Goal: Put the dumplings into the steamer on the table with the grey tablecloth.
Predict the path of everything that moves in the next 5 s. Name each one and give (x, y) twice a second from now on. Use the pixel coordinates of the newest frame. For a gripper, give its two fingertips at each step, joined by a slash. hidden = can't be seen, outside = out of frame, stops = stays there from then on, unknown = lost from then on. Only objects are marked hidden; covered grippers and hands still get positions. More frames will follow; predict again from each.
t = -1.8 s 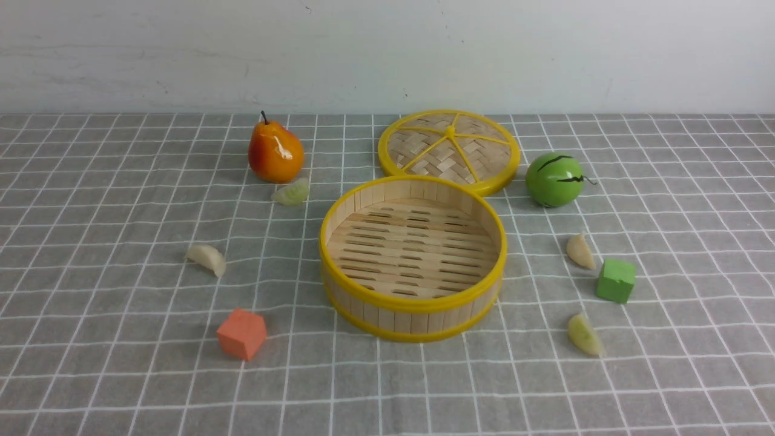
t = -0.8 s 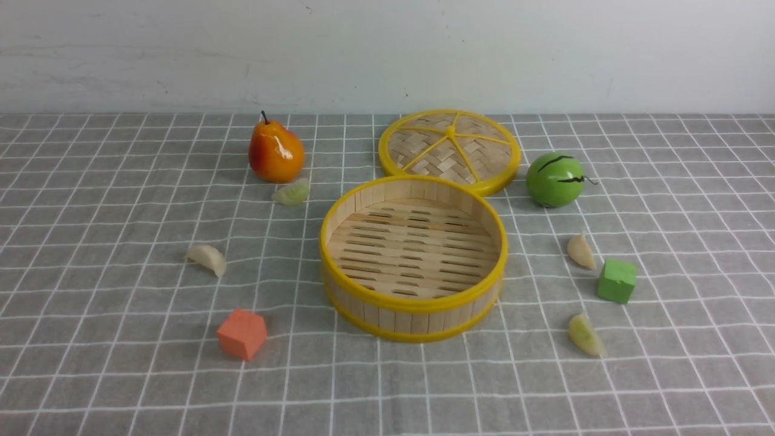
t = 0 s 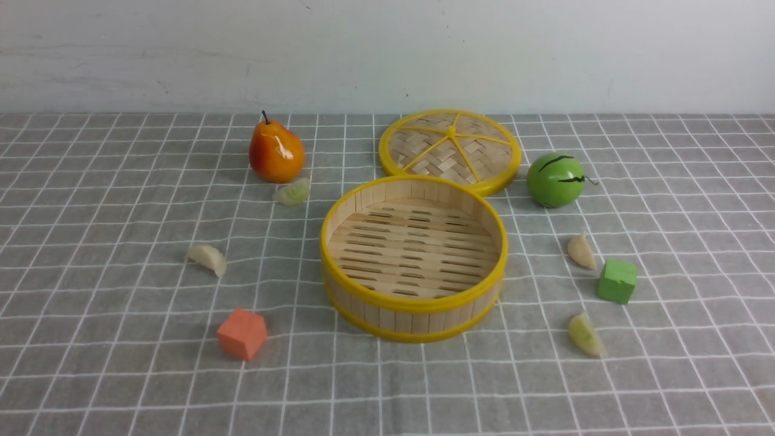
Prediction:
green dumpling: (292, 193) (292, 193) (292, 193) (292, 193) (292, 193) (294, 186) (305, 155) (390, 204) (388, 218) (387, 230) (387, 230)
robot's left gripper: outside outside (202, 163)/(202, 163) (288, 150)/(319, 160) (299, 169)/(331, 175) (293, 184)/(320, 189) (298, 176)/(315, 177) (395, 223)/(412, 221) (375, 228)/(416, 222) (222, 46)/(272, 52) (160, 244)/(201, 232)
robot's right gripper: outside outside (741, 329)/(742, 329) (698, 307)/(699, 306) (698, 303)/(699, 303) (686, 311)/(687, 311) (683, 312)/(685, 311) (679, 313)/(681, 312) (678, 313)/(681, 312) (680, 324)/(683, 323) (673, 314)/(677, 313)

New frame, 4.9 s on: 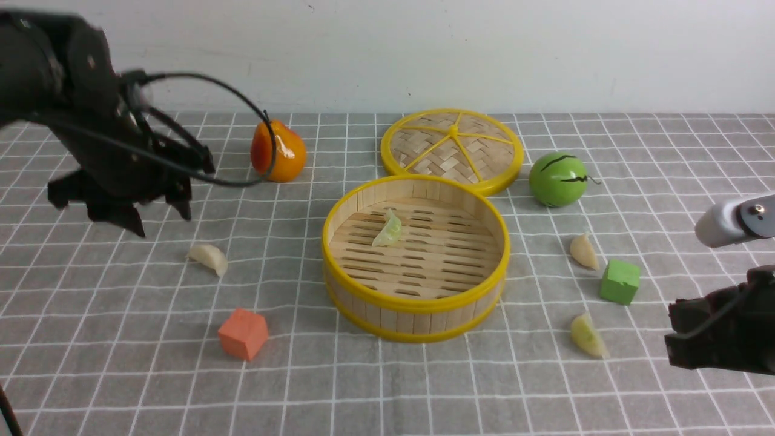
white dumpling: (207, 258) (211, 254) (210, 254) (209, 250) (211, 249) (213, 251) (208, 253) (260, 223) (314, 193) hidden (374, 268)
robot's left gripper: (147, 215)/(191, 205) (179, 260)/(214, 249) (201, 239)/(201, 239) (207, 228)/(221, 222) (207, 239)/(231, 229) (197, 237)/(237, 219) (206, 253)/(223, 246) (203, 206)/(222, 200) (362, 188)/(382, 186) (373, 251)/(392, 250) (363, 213)/(411, 214)

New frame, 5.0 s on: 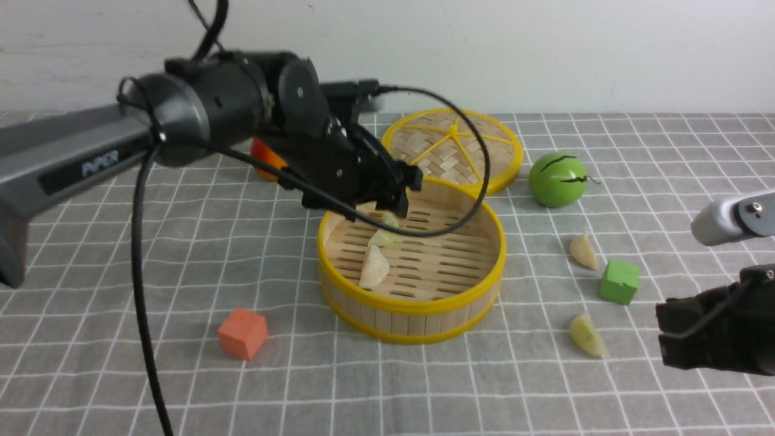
green dumpling: (586, 335) (586, 335) (586, 335) (586, 335) (576, 304) hidden hidden hidden (432, 224) stops
robot's left gripper: (363, 213)/(411, 214) (224, 51)/(235, 53) (81, 17)/(82, 17) outside outside outside outside outside outside outside outside
robot's right gripper: (659, 315)/(667, 312) (661, 315)/(671, 311) (594, 297)/(615, 292) (552, 324)/(593, 317) (568, 333)/(587, 330) (438, 193)/(455, 193) (408, 213)/(427, 214) (416, 208)/(447, 212) (514, 163)/(543, 163) (552, 241)/(578, 237) (552, 232)/(582, 227)

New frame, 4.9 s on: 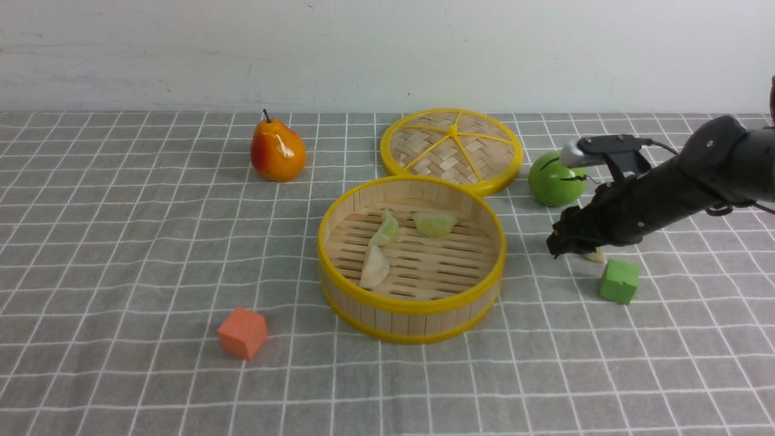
white dumpling: (589, 249) (590, 247) (601, 245) (604, 247) (604, 247) (615, 225) (426, 207) (430, 261) stops
robot's left gripper: outside (15, 319)/(16, 319) (17, 319)/(17, 319) (16, 319)/(17, 320) (18, 316)/(19, 317) (21, 313)/(22, 313) (22, 310)/(23, 311) (27, 305)/(28, 306) (29, 301)/(32, 303) (11, 311)/(16, 313) (10, 311)/(16, 313)
robot's right gripper: (552, 248)/(581, 242) (555, 225)/(583, 219) (565, 217)/(587, 214) (591, 251)/(618, 248) (596, 255)/(611, 254) (601, 227)/(615, 226) (422, 221)/(435, 219) (420, 273)/(438, 266) (464, 193)/(488, 183) (681, 36)/(681, 36) (643, 325)/(644, 324)

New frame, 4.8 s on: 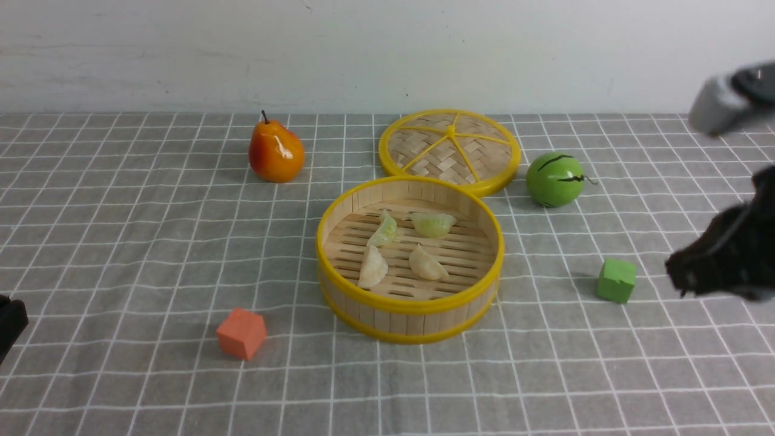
robot's left gripper: (10, 311)/(16, 313) (9, 310)/(17, 313) (7, 311)/(17, 315) (11, 314)/(23, 318) (11, 315)/(25, 319) (11, 314)/(25, 320) (27, 353)/(42, 360) outside outside stops
robot's right gripper: (677, 262)/(677, 261) (672, 362)/(674, 361) outside outside outside outside outside outside stops

